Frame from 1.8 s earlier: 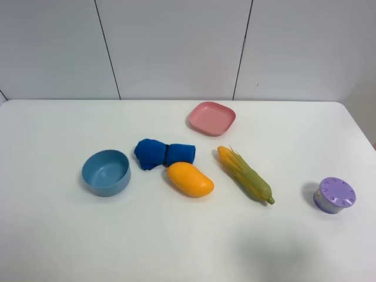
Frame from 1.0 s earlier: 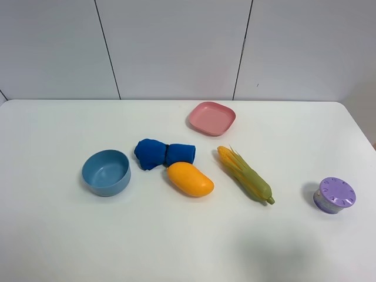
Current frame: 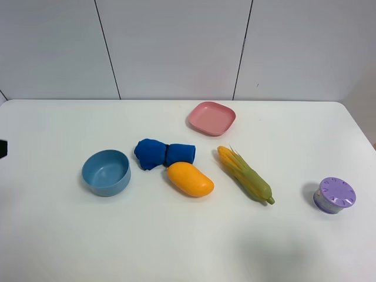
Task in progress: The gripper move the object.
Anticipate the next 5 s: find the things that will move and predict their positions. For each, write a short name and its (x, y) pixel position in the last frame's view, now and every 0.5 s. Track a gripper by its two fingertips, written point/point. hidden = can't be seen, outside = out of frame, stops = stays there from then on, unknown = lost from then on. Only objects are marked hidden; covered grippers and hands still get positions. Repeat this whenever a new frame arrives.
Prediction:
black robot gripper: (6, 151)/(6, 146) (71, 122)/(72, 118) (148, 125)/(149, 120) (186, 161)/(188, 157) (205, 155)/(206, 149) (201, 170)/(193, 136) (195, 180)/(188, 127) (185, 182)/(194, 125) (182, 186)/(188, 129) (186, 191)/(192, 135) (184, 196)/(202, 144)

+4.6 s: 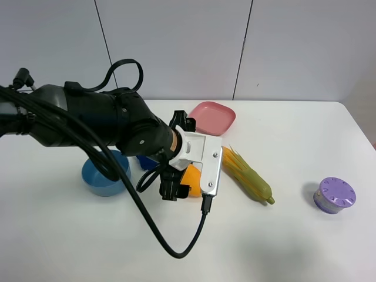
orange mango: (190, 179) (190, 179) (190, 179) (190, 179) (190, 179) (190, 179) (190, 180) (192, 178) (200, 177) (209, 181) (233, 161)
rolled blue towel: (164, 155) (164, 155) (164, 155) (164, 155) (164, 155) (164, 155) (164, 155) (164, 155) (172, 156) (177, 161) (179, 166)
black robot gripper: (189, 192)/(195, 137) (182, 197)/(205, 147) (180, 194)/(211, 151) (178, 194)/(209, 154) (176, 198)/(205, 159) (175, 198)/(203, 163) (178, 191)/(196, 167) (180, 188)/(196, 166) (188, 188)/(204, 163) (198, 192)/(209, 164) (239, 175)/(222, 152)

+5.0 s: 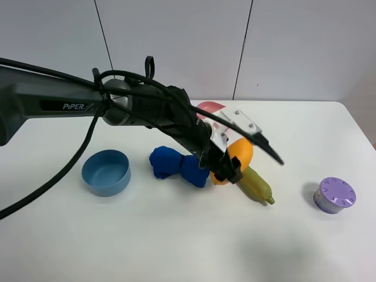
orange mango: (233, 161) (234, 143) (228, 93) (215, 88) (213, 92) (217, 96) (213, 101) (211, 106) (210, 115) stops
black robot gripper: (239, 175)/(222, 152) (248, 150)/(226, 136) (241, 102)/(220, 87) (218, 103)/(207, 82) (215, 107)/(209, 83) (221, 110)/(214, 87) (218, 115)/(208, 94) (215, 121)/(204, 99) (218, 122)/(199, 100) (220, 119)/(197, 98) (237, 80)/(204, 60)

